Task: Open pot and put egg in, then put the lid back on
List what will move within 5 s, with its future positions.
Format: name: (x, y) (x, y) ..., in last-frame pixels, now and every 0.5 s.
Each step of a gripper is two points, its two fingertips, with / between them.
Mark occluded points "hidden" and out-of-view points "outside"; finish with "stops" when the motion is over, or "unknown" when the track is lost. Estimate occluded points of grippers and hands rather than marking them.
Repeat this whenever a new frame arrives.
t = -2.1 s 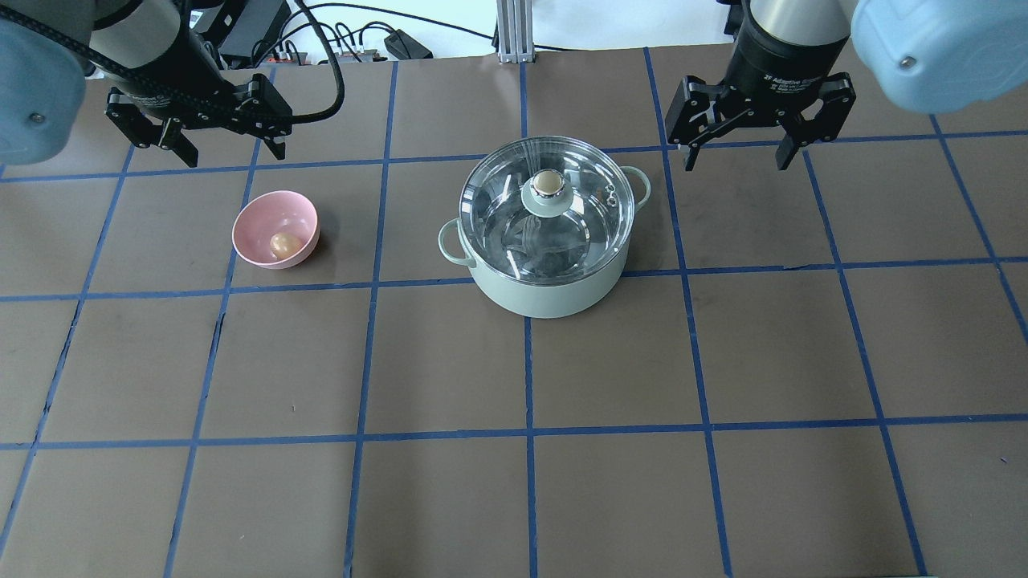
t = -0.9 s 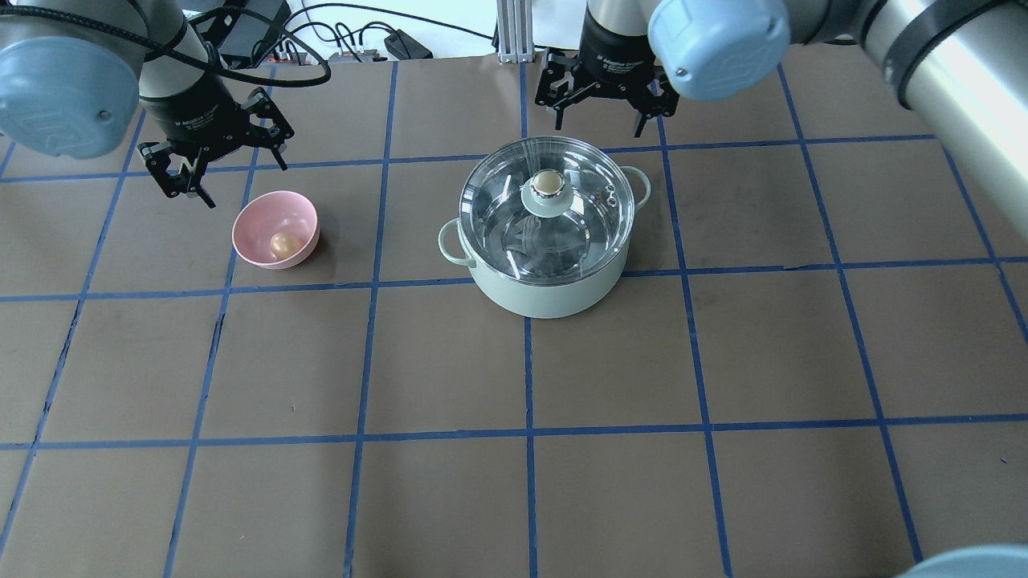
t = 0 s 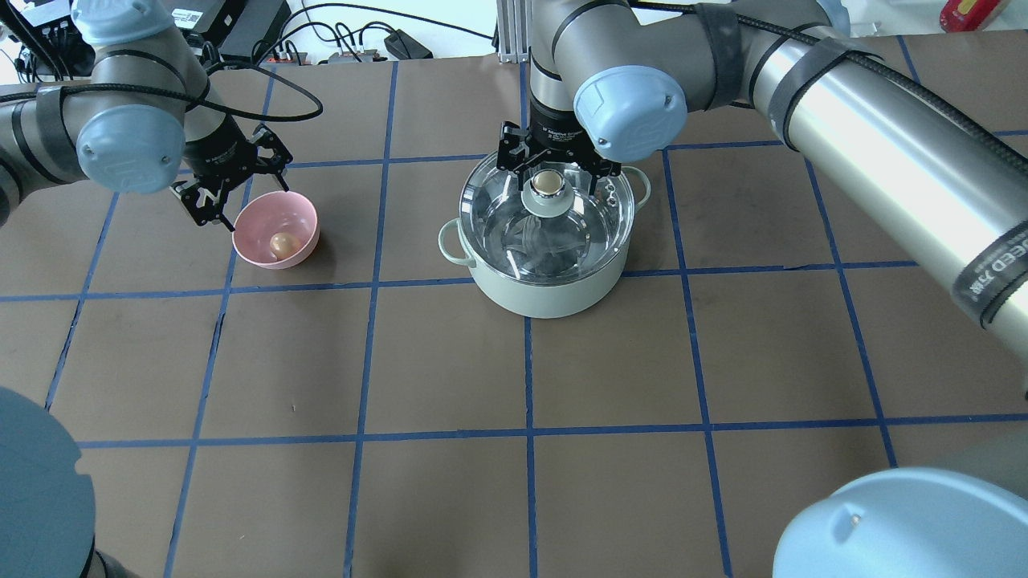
glass pot lid: (546, 210) (546, 210) (545, 210) (547, 209) (604, 194) (680, 174) (757, 157) (769, 163) stops
brown egg: (283, 244) (283, 244) (283, 244) (283, 244) (283, 244) (283, 244) (283, 244) (283, 245) (285, 243) (280, 229) (272, 210)
robot's left gripper: (234, 228)/(282, 191) (252, 243)/(297, 207) (245, 248)/(286, 213) (252, 248)/(289, 215) (258, 243)/(291, 214) (265, 254)/(298, 225) (270, 264)/(302, 236) (272, 264)/(305, 237) (275, 262)/(305, 238) (286, 257)/(308, 240) (268, 234)/(292, 217)
robot's right gripper: (522, 191)/(586, 196) (520, 195)/(583, 201) (526, 197)/(573, 201) (530, 195)/(565, 198) (544, 185)/(581, 187) (652, 158)/(692, 157) (744, 139)/(784, 136) (754, 147)/(795, 143) stops

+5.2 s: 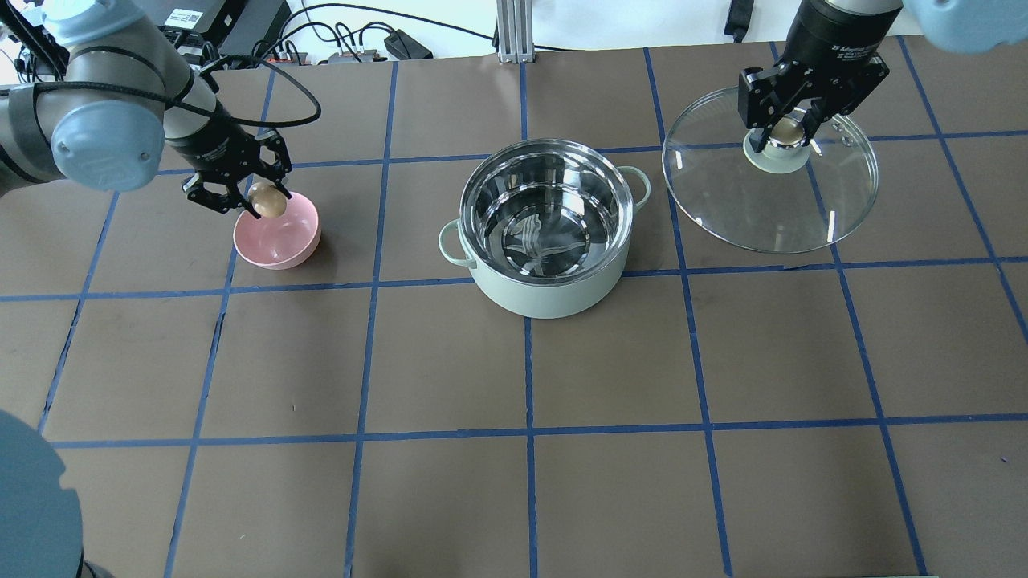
glass pot lid: (771, 170) (771, 170) (771, 170) (772, 171) (773, 171) (775, 172) (776, 172) (776, 171) (774, 170) (773, 169) (693, 172)
brown egg: (268, 201) (349, 149) (459, 136) (475, 163) (491, 189) (503, 209) (504, 213) (501, 223) (498, 227) stops
robot's left gripper: (260, 215)/(286, 198) (346, 165)/(372, 141) (448, 153)/(473, 128) (490, 179)/(512, 154) (495, 211)/(517, 189) (491, 223)/(512, 202) (492, 224)/(513, 203) (490, 228)/(521, 197) (483, 220)/(526, 179) (450, 188)/(498, 144) (316, 169)/(373, 124)
robot's right gripper: (754, 153)/(795, 148) (755, 153)/(795, 149) (755, 154)/(795, 149) (756, 155)/(797, 150) (757, 155)/(797, 150) (757, 156)/(797, 151) (758, 156)/(799, 150) (758, 156)/(799, 151) (764, 156)/(805, 150) (763, 153)/(805, 146) (678, 155)/(719, 145)

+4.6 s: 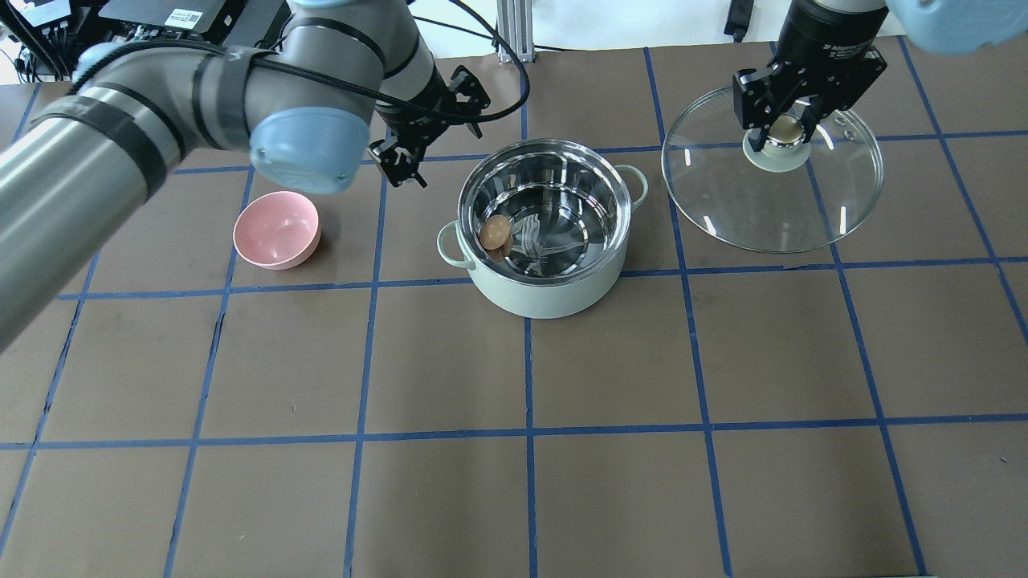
glass pot lid: (773, 169) (667, 173) (573, 181) (543, 194) (541, 204) stops
robot's left gripper: (426, 181)/(475, 135) (277, 166)/(339, 124) (161, 163)/(242, 142) (179, 163)/(262, 151) (220, 160)/(302, 153) (230, 165)/(310, 159) (225, 172)/(307, 166) (227, 177)/(308, 170) (229, 177)/(310, 171) stops
robot's right gripper: (755, 152)/(797, 145) (649, 159)/(689, 148) (554, 171)/(589, 157) (527, 180)/(560, 167) (525, 191)/(557, 178) (525, 198)/(557, 185) (526, 202)/(556, 189) (526, 205)/(556, 192) (521, 202)/(562, 186) (533, 185)/(596, 161) (657, 138)/(731, 117)

